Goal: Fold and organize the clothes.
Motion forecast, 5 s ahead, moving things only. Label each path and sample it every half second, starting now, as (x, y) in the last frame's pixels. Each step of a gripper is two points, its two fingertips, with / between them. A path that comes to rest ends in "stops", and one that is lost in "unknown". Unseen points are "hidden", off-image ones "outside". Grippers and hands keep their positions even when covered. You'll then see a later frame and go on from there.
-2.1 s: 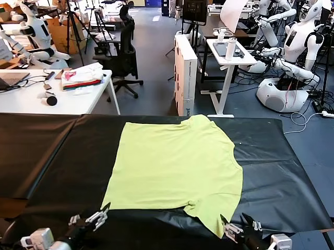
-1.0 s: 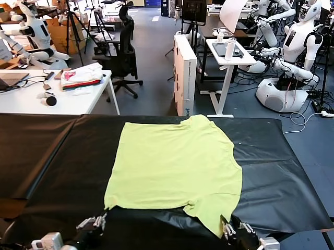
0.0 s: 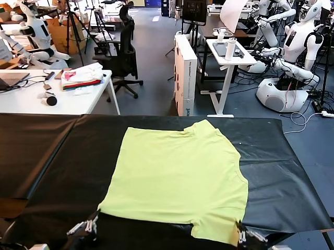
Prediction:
lime green T-shirt: (179, 179) (179, 169) (179, 160) (178, 158) (178, 157) (177, 156) (177, 156) (177, 156) (177, 157) (174, 165) (168, 173)
robot's left gripper: (101, 205)/(103, 205) (108, 180)/(109, 180) (109, 165)/(111, 164) (109, 164)/(111, 163) (110, 163)/(112, 162) (103, 167)/(118, 163) (104, 179)/(122, 175) (109, 182)/(122, 179) (113, 182)/(115, 182) (102, 190)/(104, 190) (93, 203)/(96, 203)
robot's right gripper: (233, 198)/(231, 198) (229, 173)/(227, 173) (227, 159)/(225, 159) (225, 155)/(223, 155) (223, 153)/(221, 153) (238, 159)/(218, 161) (248, 177)/(227, 181) (244, 180)/(232, 183) (243, 186)/(241, 186) (240, 197)/(238, 197) (240, 203)/(231, 205)

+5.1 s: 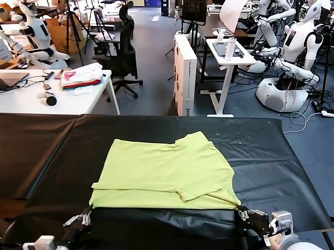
lime green T-shirt: (167, 174) (162, 176) (158, 178) stops
robot's left gripper: (90, 203)/(97, 202) (65, 209)/(88, 206) (69, 187)/(92, 184) (87, 169)/(107, 164) (97, 146)/(113, 141) (101, 144)/(117, 140) (102, 138)/(118, 135) (106, 137)/(121, 134) (110, 139)/(118, 138) (114, 141)/(115, 141) (110, 141)/(111, 141)
robot's right gripper: (243, 204)/(228, 208) (242, 180)/(221, 186) (244, 158)/(224, 162) (230, 143)/(213, 144) (218, 139)/(201, 140) (209, 136)/(192, 138) (210, 139)/(194, 141) (212, 142)/(196, 143) (207, 142)/(200, 143) (205, 143)/(203, 143) (208, 142)/(207, 142)

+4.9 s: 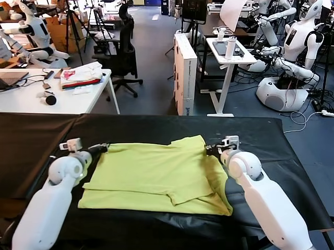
lime green T-shirt: (158, 179) (157, 180) (157, 185) (156, 190) (155, 191) (155, 191) (155, 191) (155, 191) (155, 191) (155, 190) (153, 186)
robot's left gripper: (110, 141)/(112, 141) (103, 145)/(105, 144) (97, 153)/(99, 153) (92, 171)/(93, 171) (86, 184)/(91, 183) (67, 182)/(87, 178) (83, 168)/(101, 165) (89, 165)/(107, 162) (94, 167)/(103, 166) (95, 167)/(97, 166) (83, 162)/(100, 158)
robot's right gripper: (207, 142)/(206, 143) (211, 144)/(209, 144) (214, 163)/(213, 164) (214, 177)/(213, 177) (213, 183)/(207, 185) (231, 170)/(212, 173) (231, 167)/(212, 168) (228, 168)/(209, 168) (219, 168)/(215, 168) (223, 164)/(221, 164) (227, 151)/(209, 152)

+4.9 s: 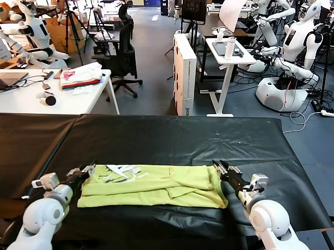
lime green T-shirt: (153, 186) (153, 186) (153, 186) (154, 186) (154, 185) (154, 185) (151, 186) (126, 186) (133, 185) (145, 184) (150, 184)
robot's left gripper: (87, 163)/(99, 160) (83, 172)/(99, 168) (80, 178)/(95, 172) (86, 187)/(100, 182) (92, 188)/(106, 183) (94, 187)/(105, 183) (93, 187)/(96, 186) (62, 179)/(66, 179) (93, 171)/(96, 170) (139, 174)/(141, 173) (161, 173)/(163, 172)
robot's right gripper: (224, 154)/(210, 154) (233, 150)/(211, 159) (241, 168)/(219, 177) (243, 171)/(221, 180) (243, 172)/(221, 180) (242, 172)/(219, 180) (240, 172)/(218, 179) (242, 172)/(220, 178) (252, 179)/(229, 183) (255, 186)/(231, 189) (253, 187)/(229, 190)

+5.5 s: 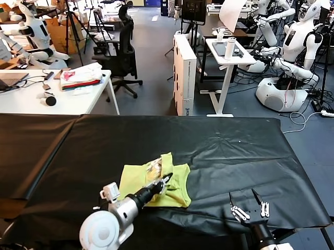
robot's left gripper: (172, 174)/(174, 173) (177, 178)/(180, 177) (178, 183)/(193, 178) (168, 170)/(182, 164) (134, 170)/(150, 165) (130, 171)/(146, 165) (128, 170)/(145, 166) (120, 163)/(138, 160) (119, 169)/(136, 166) (117, 177)/(133, 173) (119, 181)/(135, 177)
robot's right gripper: (252, 187)/(229, 190) (251, 187)/(228, 190) (242, 181)/(220, 186) (207, 181)/(188, 195) (184, 189)/(174, 212) (180, 200)/(179, 204) (188, 199)/(187, 201) (215, 183)/(197, 200) (225, 181)/(204, 192) stops

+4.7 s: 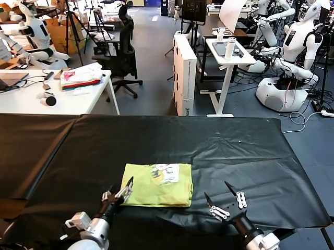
lime green T-shirt: (156, 186) (157, 186) (149, 185) (92, 177) (113, 178) (134, 178) (150, 179) (151, 179) (156, 178) (167, 177) (174, 176)
robot's left gripper: (118, 180)/(134, 175) (124, 180)/(133, 177) (124, 177)/(126, 176) (74, 167)/(77, 166) (88, 154)/(91, 153) (163, 164)/(167, 163) (161, 171)/(177, 167) (136, 171)/(153, 166) (122, 169)/(138, 164) (112, 170)/(129, 164) (103, 168)/(123, 165)
robot's right gripper: (225, 180)/(204, 190) (224, 179)/(203, 189) (224, 178)/(203, 188) (225, 177)/(204, 186) (229, 180)/(208, 188) (227, 183)/(205, 189) (213, 182)/(194, 184) (192, 171)/(175, 172) (185, 169)/(183, 169) (204, 169)/(203, 169) (232, 154)/(212, 161)

